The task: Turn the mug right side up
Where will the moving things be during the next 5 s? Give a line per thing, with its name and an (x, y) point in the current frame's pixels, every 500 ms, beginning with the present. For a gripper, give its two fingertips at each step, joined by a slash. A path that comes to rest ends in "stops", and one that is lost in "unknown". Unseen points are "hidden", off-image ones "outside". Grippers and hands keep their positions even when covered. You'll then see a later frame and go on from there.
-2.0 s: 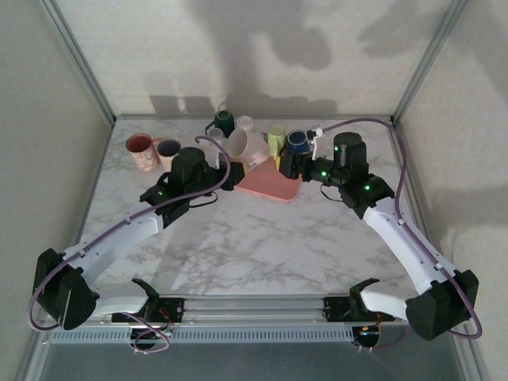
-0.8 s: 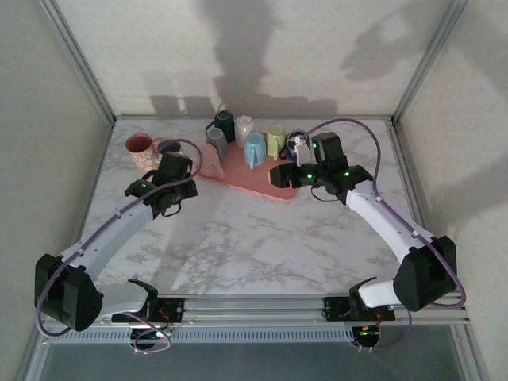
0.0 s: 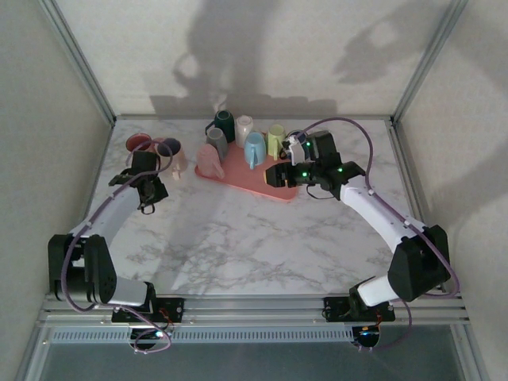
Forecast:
pink faceted mug: (210, 162) (210, 162) (210, 162) (210, 162) (210, 162) (210, 162) (210, 162) (210, 162) (210, 163) (218, 160) (236, 147)
robot's left gripper: (151, 196)/(153, 195) (150, 195)/(154, 194) (144, 192)/(156, 187) (152, 177)/(164, 171) (165, 175)/(177, 169) (167, 181)/(179, 175) (173, 181)/(184, 175) (173, 182)/(185, 176) (173, 181)/(184, 176) (176, 177)/(186, 171) (184, 173)/(191, 167)
robot's right gripper: (265, 177)/(276, 175) (261, 179)/(272, 177) (261, 179)/(272, 177) (262, 179)/(273, 177) (252, 181)/(264, 177) (216, 175)/(228, 169) (213, 171)/(223, 165) (212, 172)/(220, 168) (216, 171)/(219, 168) (224, 173)/(228, 171) (238, 163)/(242, 162)

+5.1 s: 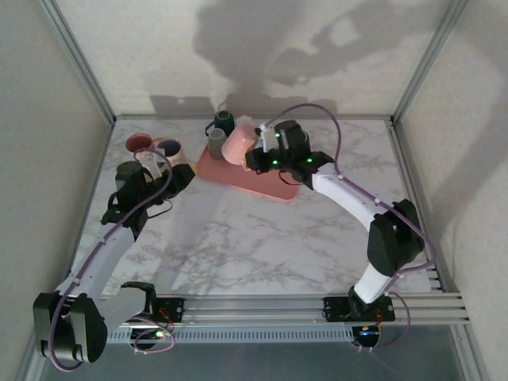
pink faceted mug: (239, 144) (249, 138) (260, 131) (270, 125) (269, 127) (269, 130) (271, 133) (272, 137) (269, 141) hidden hidden
robot's left gripper: (190, 174)/(195, 169) (225, 171)/(228, 164) (241, 161)/(240, 153) (258, 158)/(256, 150) (266, 152)/(264, 146) (268, 150)/(267, 149) (269, 151)/(268, 150) (266, 156)/(266, 155) (259, 159)/(260, 158) (247, 170)/(249, 170) (228, 182)/(230, 181)
robot's right gripper: (245, 158)/(249, 157) (263, 147)/(265, 147) (267, 142)/(269, 143) (269, 139)/(270, 141) (267, 143)/(268, 144) (269, 143)/(269, 145) (272, 145)/(276, 149) (280, 156)/(289, 159) (283, 168)/(294, 168) (286, 179)/(298, 177) (285, 184)/(298, 181)

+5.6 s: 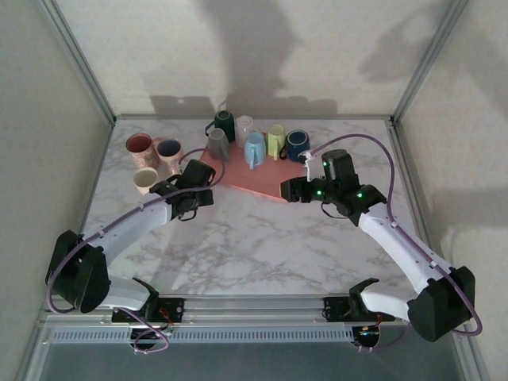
robot's left gripper: (198, 192)/(201, 192) (188, 193)/(191, 193) (185, 195)/(194, 194) (182, 182)/(198, 179) (205, 173)/(220, 170) (229, 163)/(243, 163) (245, 153)/(258, 154) (248, 156)/(259, 157) (252, 156)/(256, 157) (254, 157)/(256, 157) (251, 160)/(253, 160)
robot's right gripper: (281, 187)/(293, 185) (280, 188)/(292, 185) (279, 187)/(292, 185) (280, 187)/(292, 184) (282, 185)/(296, 183) (289, 182)/(303, 184) (298, 177)/(310, 182) (301, 175)/(312, 181) (302, 174)/(314, 180) (302, 175)/(314, 180) (300, 176)/(310, 183)

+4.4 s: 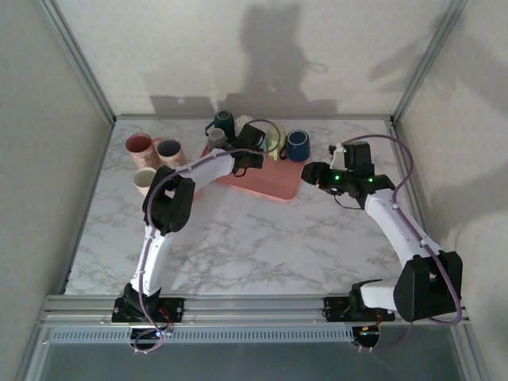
light blue mug: (256, 149) (254, 152) (254, 147) (257, 141) (262, 140) (263, 138) (263, 136) (262, 138) (263, 141) (278, 150) (304, 163)
robot's left gripper: (254, 157)/(256, 157) (251, 160)/(254, 161) (248, 154)/(250, 153) (253, 153)/(254, 152) (257, 152)/(258, 151) (260, 150)/(261, 149) (261, 148)/(261, 148) (259, 153)/(260, 153) (261, 165)/(265, 161) (256, 164)/(264, 162) (250, 168)/(261, 168)
robot's right gripper: (302, 174)/(314, 180) (301, 176)/(312, 182) (293, 172)/(300, 180) (287, 164)/(288, 173) (274, 161)/(275, 170) (268, 156)/(267, 163) (267, 152)/(265, 157) (266, 156)/(265, 158) (269, 157)/(269, 159) (284, 166)/(286, 167) (308, 179)/(311, 179)

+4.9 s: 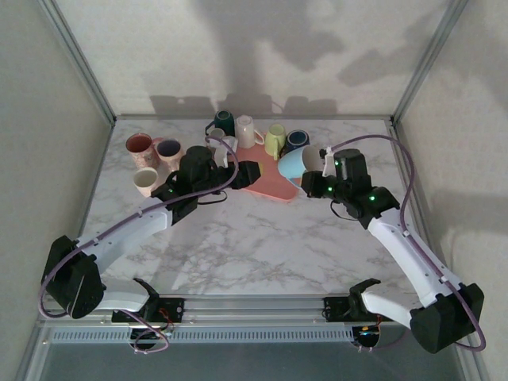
light blue mug: (299, 164) (321, 163) hidden hidden (333, 153) stops
robot's left gripper: (250, 167)/(261, 167) (247, 173)/(260, 174) (247, 173)/(260, 175) (247, 176)/(260, 178) (246, 178)/(259, 180) (247, 176)/(261, 177) (260, 157)/(274, 157) (266, 146)/(279, 147) (270, 146)/(283, 147) (268, 148)/(280, 149) (272, 148)/(277, 148)
robot's right gripper: (303, 179)/(306, 179) (324, 175)/(327, 175) (336, 165)/(339, 164) (333, 164)/(336, 163) (329, 160)/(338, 159) (333, 151)/(348, 152) (318, 169)/(331, 172) (315, 170)/(327, 175) (317, 176)/(328, 181) stops

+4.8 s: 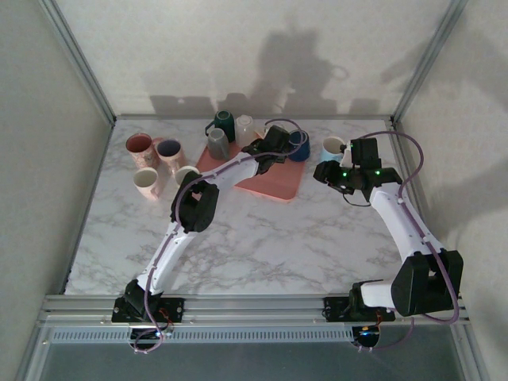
light green mug: (275, 141) (275, 141) (275, 141) (274, 139) (271, 134) (271, 133) (276, 131) (280, 128) (281, 126) stops
robot's left gripper: (270, 148)/(279, 148) (273, 148)/(276, 149) (269, 151)/(272, 151) (265, 147)/(268, 147) (263, 141)/(267, 141) (264, 144)/(267, 144) (271, 143)/(274, 142) (274, 142)/(276, 141) stops
robot's right gripper: (317, 174)/(328, 180) (317, 174)/(328, 180) (319, 172)/(330, 178) (320, 177)/(331, 183) (310, 175)/(319, 181) (304, 171)/(308, 177) (300, 160)/(300, 166) (287, 157)/(286, 162) (283, 151)/(281, 156) (279, 143)/(278, 146) (279, 142)/(278, 143)

